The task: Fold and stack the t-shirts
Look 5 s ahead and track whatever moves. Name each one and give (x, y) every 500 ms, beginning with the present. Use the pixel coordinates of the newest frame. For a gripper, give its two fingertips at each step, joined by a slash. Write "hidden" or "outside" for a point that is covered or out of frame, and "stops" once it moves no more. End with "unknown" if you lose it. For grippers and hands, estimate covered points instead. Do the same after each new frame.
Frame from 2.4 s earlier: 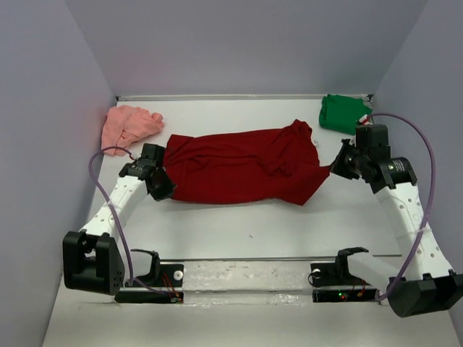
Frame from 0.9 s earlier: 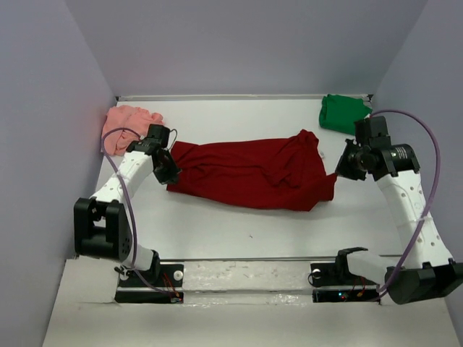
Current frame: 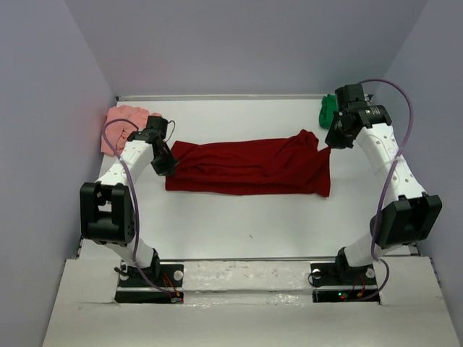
robot's left gripper: (172, 174)/(172, 174) (166, 175)/(166, 175) (161, 176)/(161, 176) (162, 184)/(162, 184) (161, 184)/(161, 184) (165, 191)/(165, 191) (166, 193)/(166, 192) (166, 194)/(170, 191) (169, 194)/(169, 194) (166, 192)/(166, 192) (169, 186)/(169, 186)
robot's right gripper: (332, 146)/(332, 146) (332, 138)/(332, 138) (336, 133)/(336, 133) (341, 144)/(341, 144) (339, 141)/(339, 141) (338, 140)/(338, 140) (338, 139)/(338, 139) (338, 139)/(338, 139) (338, 139)/(338, 139) (339, 137)/(339, 137) (340, 134)/(340, 134)

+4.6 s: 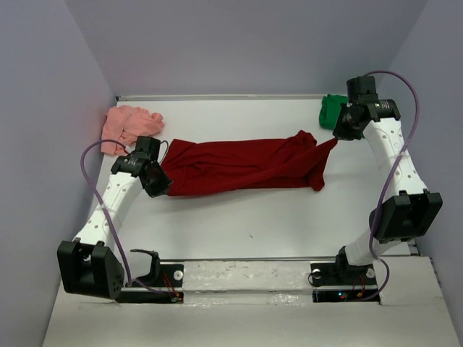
robot's left gripper: (166, 192)/(166, 192) (169, 183)/(169, 183) (160, 175)/(160, 175) (162, 168)/(162, 168) (163, 162)/(163, 162) (165, 165)/(165, 165) (167, 170)/(167, 170) (167, 160)/(167, 160) (169, 159)/(169, 159) (166, 160)/(174, 157) (158, 151)/(171, 146)
robot's right gripper: (340, 137)/(340, 137) (340, 132)/(340, 132) (337, 128)/(337, 128) (332, 129)/(332, 129) (331, 127)/(331, 127) (328, 128)/(328, 128) (325, 127)/(325, 127) (324, 127)/(324, 127) (322, 126)/(322, 126) (318, 132)/(321, 132) (312, 119)/(324, 120)

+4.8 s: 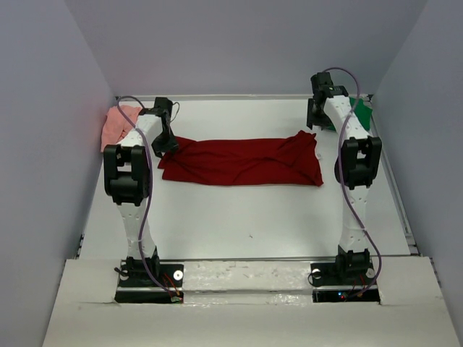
dark red t-shirt: (244, 161) (244, 161) (244, 161) (244, 161) (244, 161) (244, 161) (244, 162) (245, 169) (248, 176) (251, 181) (251, 181)
robot's left gripper: (163, 158)/(172, 155) (156, 147)/(171, 142) (181, 168)/(181, 168) (186, 160)/(186, 160) (189, 159)/(189, 159) (188, 158)/(188, 158) (188, 162)/(188, 162) (195, 183)/(195, 183) (218, 204)/(218, 204) (239, 205)/(239, 205) (235, 170)/(235, 170)
robot's right gripper: (314, 128)/(323, 128) (314, 118)/(320, 118) (308, 140)/(308, 140) (298, 144)/(298, 144) (299, 144)/(299, 144) (299, 150)/(299, 150) (298, 156)/(298, 156) (293, 144)/(293, 144) (287, 139)/(287, 139) (286, 139)/(286, 139) (278, 127)/(282, 126)

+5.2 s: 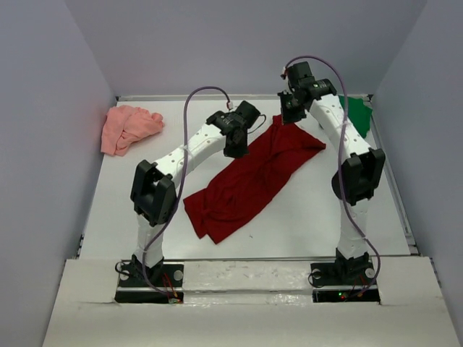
dark red t-shirt: (251, 181) (251, 181) (251, 181) (250, 181) (250, 181) (240, 178) (227, 175) (214, 172) stops
robot's left gripper: (237, 157)/(237, 157) (250, 138)/(250, 138) (259, 150)/(259, 150) (253, 149)/(253, 149) (245, 150)/(245, 150) (242, 150)/(242, 150) (223, 145)/(223, 145) (194, 149)/(194, 149) (182, 145)/(182, 145) (183, 178)/(183, 178) (185, 185)/(185, 185)
robot's right gripper: (284, 123)/(284, 123) (296, 145)/(296, 145) (293, 157)/(293, 157) (287, 158)/(287, 158) (286, 159)/(286, 159) (285, 157)/(285, 157) (288, 144)/(288, 144) (288, 154)/(288, 154) (274, 161)/(280, 161) (254, 209)/(262, 208) (240, 223)/(249, 222)

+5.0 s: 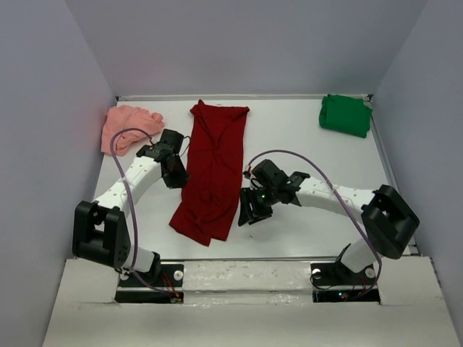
dark red t-shirt: (213, 173) (213, 173) (213, 173) (213, 173) (217, 176) (223, 181) (228, 186) stops
robot's left gripper: (183, 186)/(183, 186) (180, 181)/(180, 181) (178, 179)/(178, 179) (177, 172)/(177, 172) (178, 169)/(178, 169) (186, 186)/(186, 186) (187, 176)/(187, 176) (213, 134)/(213, 134) (217, 136)/(217, 136) (216, 140)/(216, 140) (220, 144)/(220, 144)
robot's right gripper: (238, 225)/(247, 224) (219, 239)/(229, 237) (219, 235)/(223, 234) (224, 229)/(224, 229) (238, 232)/(238, 232) (253, 241)/(255, 241) (255, 223)/(261, 223) (243, 139)/(243, 139) (247, 153)/(247, 153) (253, 149)/(253, 149) (259, 138)/(259, 138)

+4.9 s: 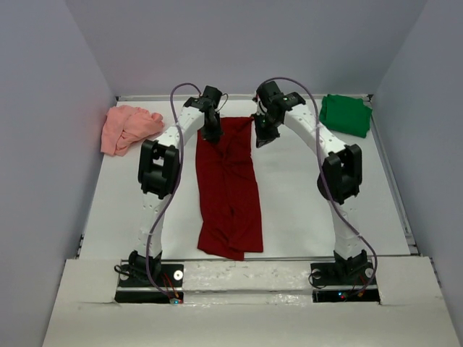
dark red t-shirt: (229, 187) (229, 187) (234, 186) (237, 185) (237, 182) (231, 178) stops
robot's left gripper: (218, 143)/(218, 143) (226, 146)/(226, 146) (234, 145)/(234, 145) (245, 141)/(246, 141) (228, 134)/(234, 133) (224, 108)/(233, 107) (206, 144)/(214, 144) (196, 188)/(204, 185) (198, 210)/(205, 207) (192, 228)/(199, 224) (195, 232)/(202, 229)
robot's right gripper: (257, 147)/(257, 147) (270, 126)/(270, 126) (278, 136)/(278, 136) (282, 165)/(282, 165) (278, 190)/(278, 190) (273, 196)/(273, 196) (270, 203)/(271, 203) (264, 217)/(267, 218) (263, 224)/(268, 224) stops

